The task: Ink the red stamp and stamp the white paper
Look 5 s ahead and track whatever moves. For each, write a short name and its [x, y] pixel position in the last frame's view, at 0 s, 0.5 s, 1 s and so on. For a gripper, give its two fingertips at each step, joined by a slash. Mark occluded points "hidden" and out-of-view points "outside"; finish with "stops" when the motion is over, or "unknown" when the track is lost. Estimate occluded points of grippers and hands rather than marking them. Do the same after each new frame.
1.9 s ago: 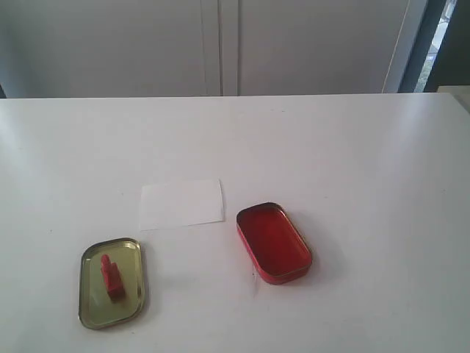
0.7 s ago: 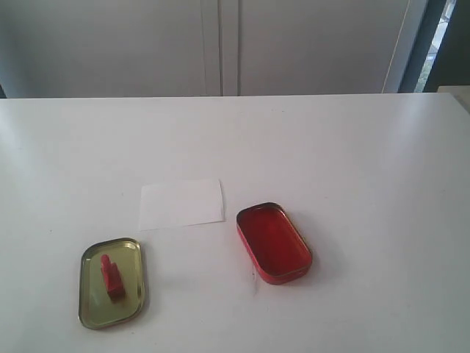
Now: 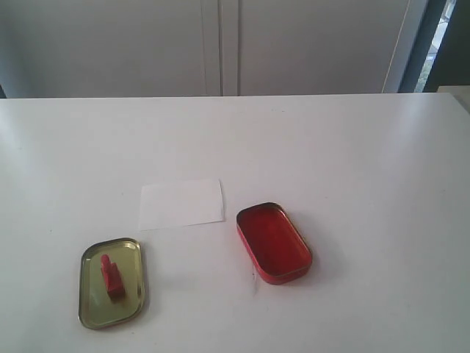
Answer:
robot's left gripper: outside outside outside outside [3, 230]/[5, 231] [75, 243]/[76, 245] [86, 246]/[85, 249] [98, 247]/[95, 250] [121, 230]/[84, 260] [121, 245]/[81, 274] [127, 254]/[88, 282]

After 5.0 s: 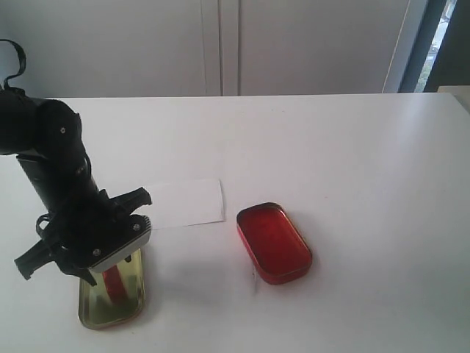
red stamp: [112, 279] [113, 279] [114, 279] [115, 259] [111, 237] [131, 197] [182, 201] [254, 209] [269, 231] [272, 226] [272, 236]
robot's left gripper: [127, 254]/[88, 282] [124, 261]/[94, 284] [116, 267]/[102, 278] [116, 248]/[102, 259] [106, 227]/[97, 242] [123, 188]/[120, 203] [170, 192]/[172, 205] [244, 201]/[248, 213] [263, 225]/[269, 237] [271, 216]/[278, 228] [269, 235]/[276, 246]

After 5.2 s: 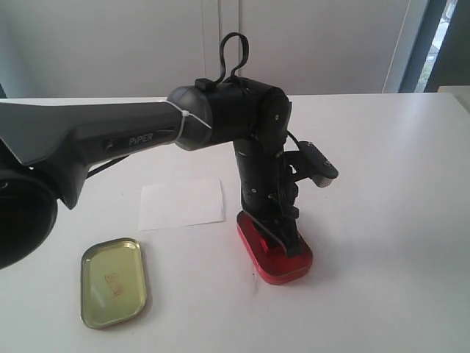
red stamp: [272, 240] [272, 240] [272, 240] [266, 231] [268, 222] [272, 214] [245, 159] [207, 122] [171, 121] [152, 154] [161, 180]
red ink pad tin: [274, 243] [274, 243] [274, 243] [267, 234] stops
robot's left gripper: [269, 238]/[276, 249] [267, 244]/[274, 255] [266, 234]/[273, 245] [261, 225]/[267, 236] [261, 216]/[268, 227] [263, 212]/[270, 223] [234, 143]/[241, 152] [194, 115]/[201, 122] [167, 109]/[172, 117] [141, 149]/[144, 156] [157, 179]/[159, 188]

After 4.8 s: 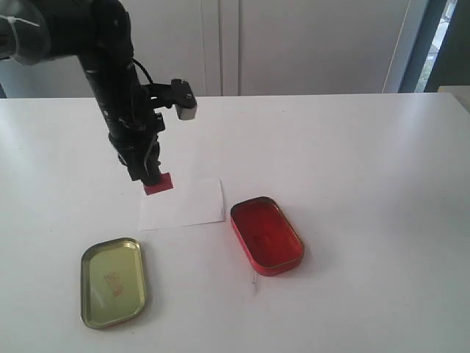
red stamp: [156, 179] [171, 180] [178, 183] [175, 188] [175, 191] [176, 197] [176, 197] [176, 197] [175, 195] [171, 189] [167, 183]
robot's left gripper: [148, 174]/[150, 182] [169, 177]/[172, 186] [173, 176]/[175, 185] [172, 182]/[174, 191] [170, 188]/[171, 196] [169, 197]/[170, 206] [169, 202]/[170, 210] [170, 204]/[171, 213] [168, 199]/[169, 208] [163, 192]/[164, 201] [161, 177]/[162, 187]

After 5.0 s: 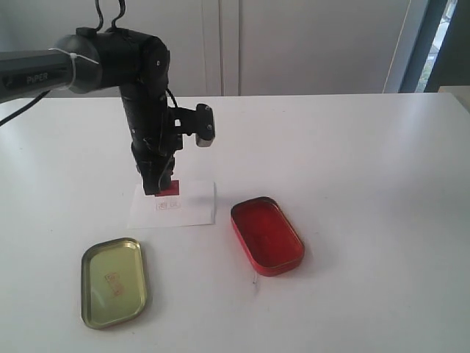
red stamp: [167, 184] [165, 174] [159, 171] [157, 152] [173, 164] [193, 186] [204, 221] [211, 266] [211, 271] [210, 273] [212, 281]
robot's left gripper: [161, 179]/[162, 188] [159, 168]/[160, 177] [151, 171]/[153, 180] [146, 145]/[152, 154] [183, 142]/[188, 152] [186, 171]/[192, 181] [198, 223]/[201, 233] [203, 264]/[204, 272] [206, 285]/[207, 293] [203, 272]/[204, 278] [204, 283]/[206, 288]

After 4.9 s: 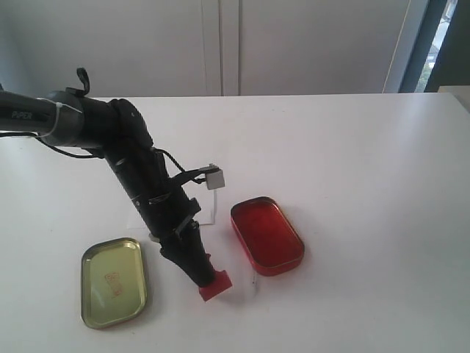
robot's left gripper: [203, 281]/[205, 286] [204, 285]/[206, 290] [204, 285]/[206, 290] [200, 281]/[207, 296] [188, 274]/[196, 286] [191, 248]/[199, 261] [194, 253]/[195, 255] [189, 256]/[189, 257] [181, 236]/[183, 236] [155, 218]/[157, 219] [118, 204]/[120, 205]

